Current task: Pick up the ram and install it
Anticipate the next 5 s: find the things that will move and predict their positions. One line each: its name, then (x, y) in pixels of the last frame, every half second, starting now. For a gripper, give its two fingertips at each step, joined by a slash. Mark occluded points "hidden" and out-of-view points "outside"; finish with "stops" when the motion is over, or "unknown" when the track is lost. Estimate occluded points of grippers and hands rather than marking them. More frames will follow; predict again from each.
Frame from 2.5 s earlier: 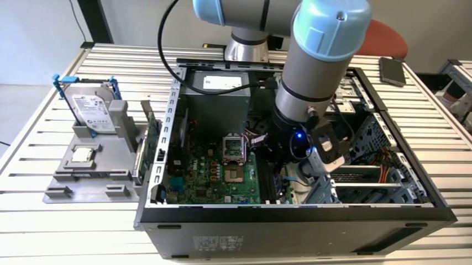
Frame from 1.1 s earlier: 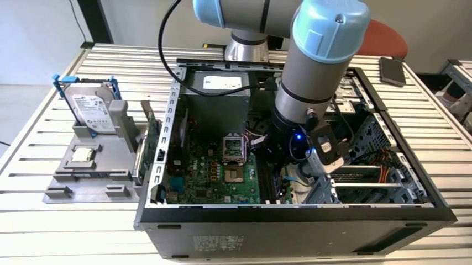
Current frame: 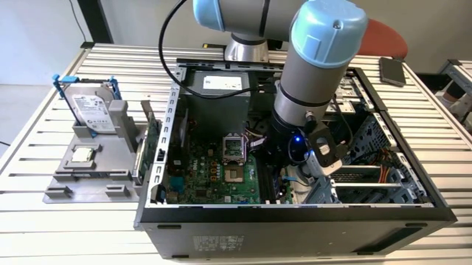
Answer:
gripper: (274, 172)/(274, 172) (274, 172)/(274, 172) (296, 169)/(255, 168) (298, 165)/(256, 164) (301, 159)/(258, 158) (301, 158)/(258, 157) (278, 161)/(278, 161) stops

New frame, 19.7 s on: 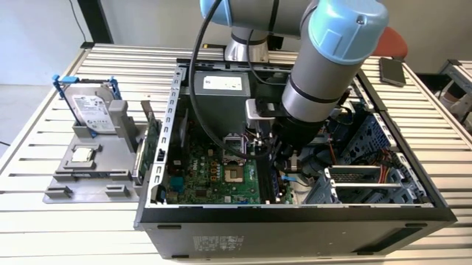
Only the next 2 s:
gripper: (274, 166)/(274, 166) (274, 166)/(274, 166) (276, 160)/(276, 160) (279, 154)/(279, 154) (281, 147)/(281, 147)

